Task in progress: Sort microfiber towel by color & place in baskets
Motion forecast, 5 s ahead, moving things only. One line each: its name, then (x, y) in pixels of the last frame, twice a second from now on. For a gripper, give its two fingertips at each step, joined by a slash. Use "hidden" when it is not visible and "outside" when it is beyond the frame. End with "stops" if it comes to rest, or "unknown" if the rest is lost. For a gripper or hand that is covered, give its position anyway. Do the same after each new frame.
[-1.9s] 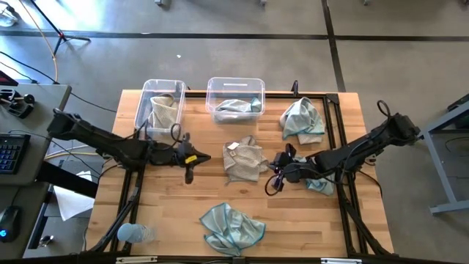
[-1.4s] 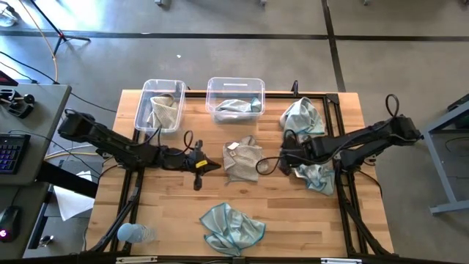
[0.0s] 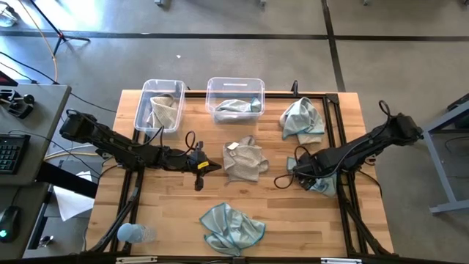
light blue microfiber towel: (314, 177) (292, 176) (273, 155) (250, 118) (239, 97) (235, 97) (237, 100) stops
robot's right gripper: (309, 178)/(316, 171) (291, 175)/(291, 174) (278, 153)/(278, 153) (260, 106)/(260, 106) (237, 79)/(237, 79) (242, 90)/(242, 90) (234, 96)/(235, 95) (234, 95)/(239, 94) (235, 95)/(242, 91) (243, 101)/(247, 98) (271, 108)/(272, 108)

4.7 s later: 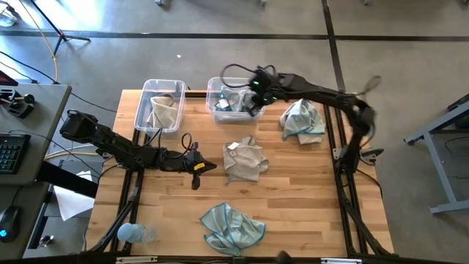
beige waffle towel: (245, 160) (245, 160) (245, 160) (245, 160) (245, 160) (245, 160) (245, 160) (245, 160) (246, 161) (243, 147) (212, 115)
robot's left gripper: (217, 167)/(217, 167) (216, 166)/(216, 166) (216, 166)/(216, 166) (216, 162)/(216, 162) (216, 158)/(216, 159) (230, 151)/(232, 158) (245, 153)/(247, 161) (245, 153)/(247, 160) (245, 158)/(245, 159) (242, 143)/(242, 143) (208, 109)/(208, 109)
robot's right gripper: (254, 102)/(255, 100) (285, 116)/(285, 115) (297, 129)/(298, 129) (294, 147)/(294, 147) (288, 160)/(288, 160) (285, 166)/(285, 166) stops

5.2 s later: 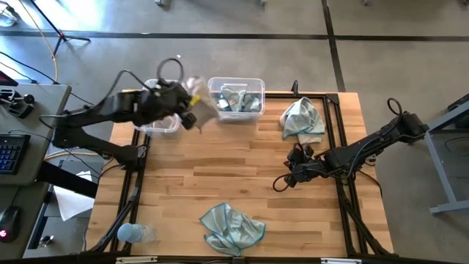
beige waffle towel: (199, 102) (176, 95) (163, 98) (163, 107) (162, 109) stops
robot's left gripper: (192, 97)/(192, 97) (159, 79)/(159, 79) (151, 89)/(151, 89) (160, 105)/(160, 105) (161, 110)/(162, 110) (160, 109)/(167, 111) (160, 106)/(167, 109) (169, 112)/(175, 116) (180, 125)/(185, 130) (194, 148)/(197, 155) (203, 160)/(205, 168)
robot's right gripper: (284, 164)/(284, 164) (284, 163)/(284, 163) (284, 162)/(284, 162) (283, 162)/(283, 162) (283, 162)/(283, 162) (283, 162)/(283, 162) (283, 162)/(283, 162) (284, 151)/(284, 151) (291, 128)/(291, 128) (295, 111)/(300, 109) (301, 113)/(311, 111)

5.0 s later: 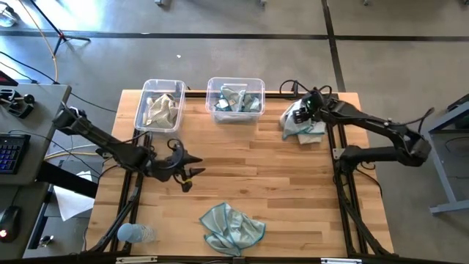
light blue microfiber towel: (302, 119) (302, 120) (305, 120) (305, 114) (296, 105) (276, 93) (258, 87) (250, 91) (242, 95) stops
robot's right gripper: (301, 113)/(311, 111) (302, 122)/(311, 119) (306, 121)/(307, 120) (311, 113)/(312, 113) (303, 107)/(303, 107) (290, 93)/(290, 93) (259, 82)/(259, 82) (244, 80)/(244, 80) (240, 94)/(241, 94) (236, 102)/(237, 101) (234, 101)/(240, 98)

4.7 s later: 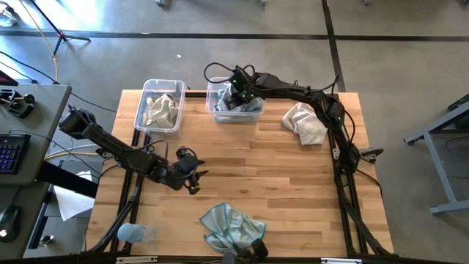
light blue microfiber towel: (231, 230) (231, 230) (231, 230) (231, 230) (231, 230) (231, 230) (231, 230) (232, 231) (233, 226) (233, 179) (236, 112)
robot's left gripper: (205, 163)/(208, 170) (207, 164)/(210, 172) (210, 165)/(213, 172) (210, 169)/(213, 177) (211, 169)/(214, 176) (225, 181)/(227, 189) (235, 208)/(237, 217) (232, 215)/(234, 224) (233, 208)/(233, 209) (233, 175)/(233, 175) (232, 89)/(232, 89)
robot's right gripper: (235, 102)/(238, 100) (236, 103)/(242, 98) (241, 110)/(243, 107) (236, 129)/(237, 129) (255, 155)/(255, 155) (273, 167)/(273, 167) (274, 173)/(274, 173) stops

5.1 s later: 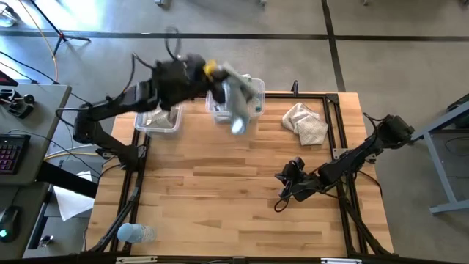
light blue microfiber towel: (237, 97) (233, 86) (232, 96) (234, 98) (235, 100) stops
robot's left gripper: (230, 71)/(230, 71) (226, 56)/(226, 56) (237, 76)/(237, 76) (240, 90)/(240, 90) (242, 104)/(242, 104) (241, 107)/(241, 107) (245, 103)/(247, 103) (244, 103)/(248, 103) (236, 93)/(241, 94) (240, 114)/(244, 117) (234, 145)/(236, 149)

